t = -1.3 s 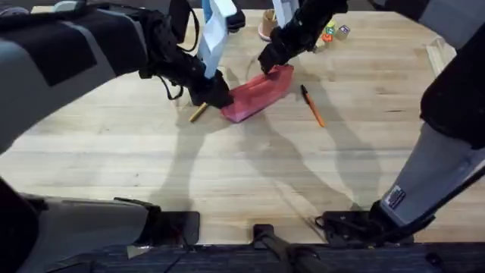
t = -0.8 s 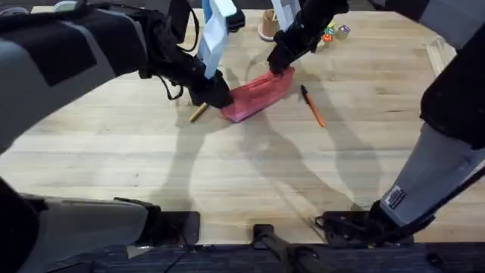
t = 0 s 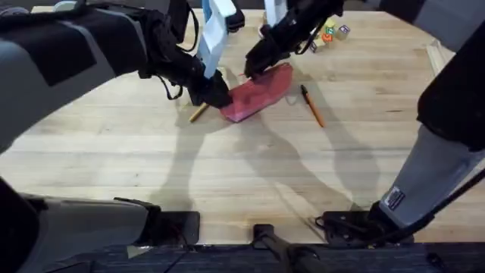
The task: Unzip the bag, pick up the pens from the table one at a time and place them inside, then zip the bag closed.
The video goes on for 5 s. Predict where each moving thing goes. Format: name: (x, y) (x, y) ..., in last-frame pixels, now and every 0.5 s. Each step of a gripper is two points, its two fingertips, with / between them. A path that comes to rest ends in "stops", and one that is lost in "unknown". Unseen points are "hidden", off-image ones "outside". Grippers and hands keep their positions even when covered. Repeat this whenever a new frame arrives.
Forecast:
robot's left gripper: (233, 97)/(233, 97) (231, 98)/(231, 98) (231, 98)/(231, 98) (225, 86)/(238, 111) (223, 82)/(237, 108) (194, 46)/(217, 74) (188, 40)/(214, 73) stops
robot's right gripper: (248, 73)/(248, 73) (225, 87)/(225, 87) (228, 85)/(252, 72) (268, 52)/(299, 31) (276, 57)/(304, 31) (284, 56)/(300, 19) (276, 42)/outside (277, 52)/(272, 12) (273, 45)/(273, 45) (267, 65)/(267, 65) (263, 71)/(263, 71)

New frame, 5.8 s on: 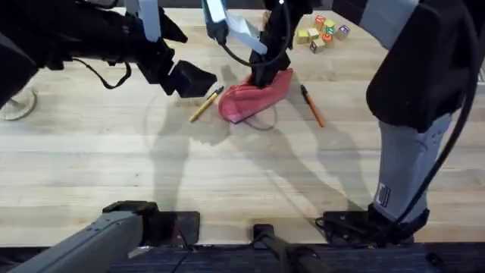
robot's right gripper: (254, 84)/(254, 84) (258, 98)/(249, 73) (259, 98)/(250, 72) (278, 65)/(274, 28) (299, 44)/(314, 16) (318, 66)/(337, 42) (322, 66)/(348, 49) (321, 77)/(351, 65) (302, 99)/(329, 89) (302, 112)/(329, 101) (312, 106)/(315, 105)

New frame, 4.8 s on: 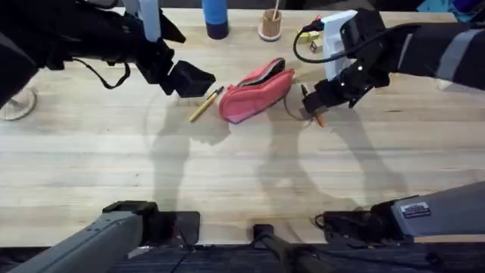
orange pen with black cap: (312, 105) (315, 104) (315, 86) (314, 61) hidden hidden hidden hidden hidden hidden hidden
robot's left gripper: (186, 40)/(212, 73) (186, 40)/(212, 73) (186, 40)/(212, 73) (186, 40)/(212, 73) (186, 40)/(212, 73) (186, 40)/(212, 73) (186, 45)/(212, 77) (186, 45)/(212, 76) (186, 45)/(212, 77) (186, 44)/(212, 76) (178, 47)/(205, 78)
robot's right gripper: (310, 108)/(325, 102) (314, 106)/(314, 105) (318, 78)/(318, 78) (309, 62)/(309, 62) (299, 63)/(299, 63) (280, 70)/(280, 70) (268, 83)/(268, 83) (260, 88)/(260, 88) (265, 102)/(245, 74) (268, 101)/(251, 69) (280, 76)/(286, 35)

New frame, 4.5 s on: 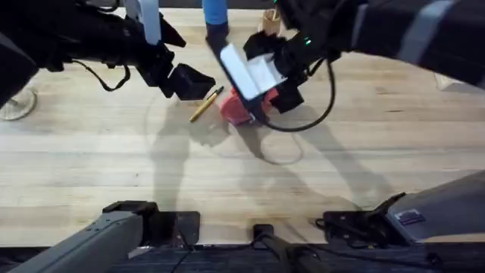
yellow pen with black tip: (207, 104) (207, 104) (207, 104) (207, 104) (207, 104) (207, 104) (205, 105) (203, 102) (214, 39) (272, 37) (274, 54)
robot's left gripper: (186, 44)/(212, 76) (178, 47)/(205, 78) (180, 68)/(202, 94) (190, 87)/(206, 112) (193, 89)/(208, 112) (200, 94)/(213, 117) (207, 106)/(208, 107) (202, 102)/(202, 102) (212, 40)/(213, 40) (268, 39)/(268, 39) (273, 55)/(273, 55)
robot's right gripper: (268, 101)/(251, 69) (280, 76)/(286, 35) (283, 71)/(297, 33) (288, 68)/(310, 34) (306, 48)/(338, 14) (312, 44)/(347, 11) (312, 44)/(347, 12) (314, 48)/(351, 20) (327, 49)/(368, 20) (333, 46)/(377, 13) (333, 46)/(377, 12)

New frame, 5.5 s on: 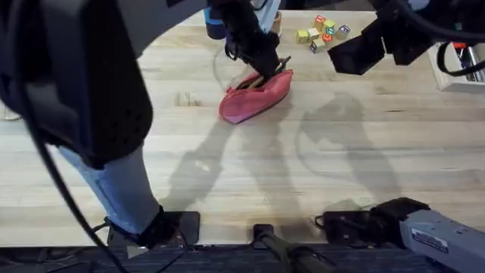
yellow pen with black tip: (268, 74) (266, 79) (264, 84) (261, 84) (261, 83) (261, 83) (261, 83) (261, 83) (261, 83) (261, 83) hidden
robot's left gripper: (268, 74)/(268, 74) (258, 87)/(258, 87) (245, 80)/(271, 94) (249, 63)/(275, 80) (224, 46)/(246, 68) (191, 37)/(209, 58) (170, 70)/(180, 94) (175, 84)/(182, 112) (176, 69)/(184, 101) stops
robot's right gripper: (333, 46)/(377, 13) (333, 46)/(377, 13) (333, 46)/(377, 12) (333, 46)/(377, 13) (333, 46)/(377, 13) (333, 46)/(377, 12) (333, 46)/(377, 13) (333, 46)/(376, 12) (319, 43)/(360, 9) (290, 42)/(328, 1) (264, 47)/(296, 12)

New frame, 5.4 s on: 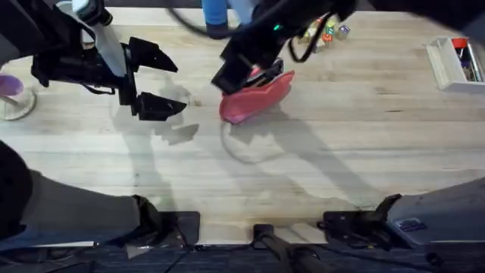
robot's right gripper: (222, 76)/(246, 40) (210, 102)/(229, 66) (208, 105)/(226, 71) (208, 112)/(224, 82) (219, 103)/(228, 88) (219, 100)/(226, 90) (218, 100)/(222, 93) (216, 99)/(222, 94) (216, 96)/(216, 96) (213, 91)/(213, 91) (215, 83)/(215, 83)

